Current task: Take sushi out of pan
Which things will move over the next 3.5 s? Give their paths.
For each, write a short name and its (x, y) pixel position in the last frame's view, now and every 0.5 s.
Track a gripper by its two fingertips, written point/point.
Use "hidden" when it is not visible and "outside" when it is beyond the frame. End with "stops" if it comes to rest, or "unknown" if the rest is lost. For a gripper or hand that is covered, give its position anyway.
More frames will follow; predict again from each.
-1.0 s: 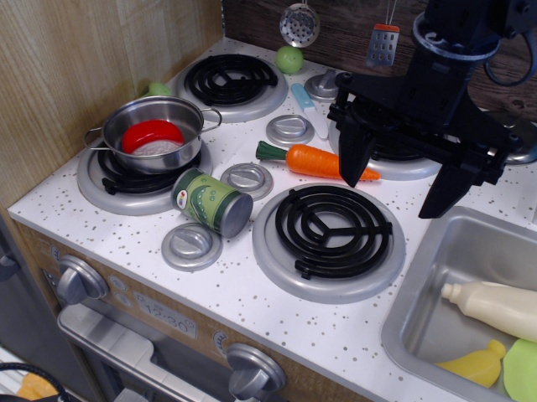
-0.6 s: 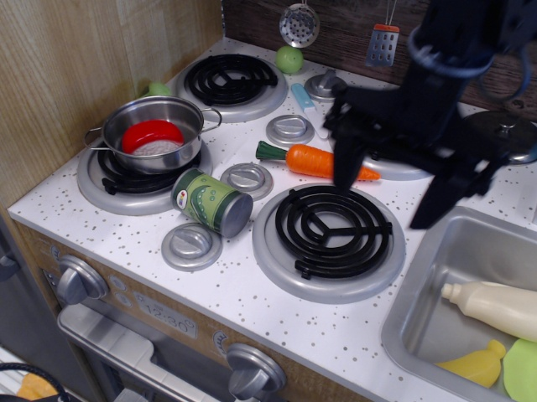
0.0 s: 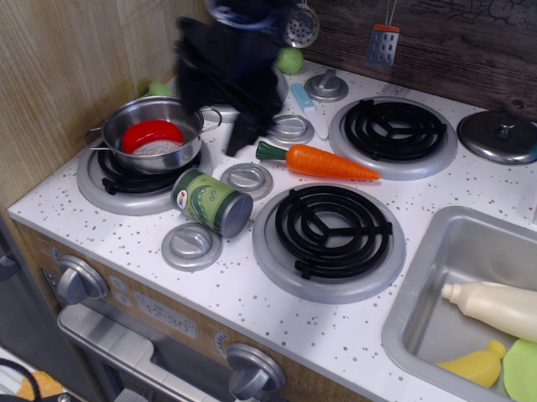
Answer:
red and white sushi: (153, 139) (153, 139) (153, 139) (149, 136) (144, 132) (133, 167) (122, 202) (141, 224)
black gripper: (189, 114)/(232, 155) (161, 97)/(191, 134) (146, 112)/(171, 146) (142, 121)/(161, 149) (138, 131)/(150, 152) (128, 167)/(146, 188) (117, 203)/(141, 224) (136, 221)/(161, 243)

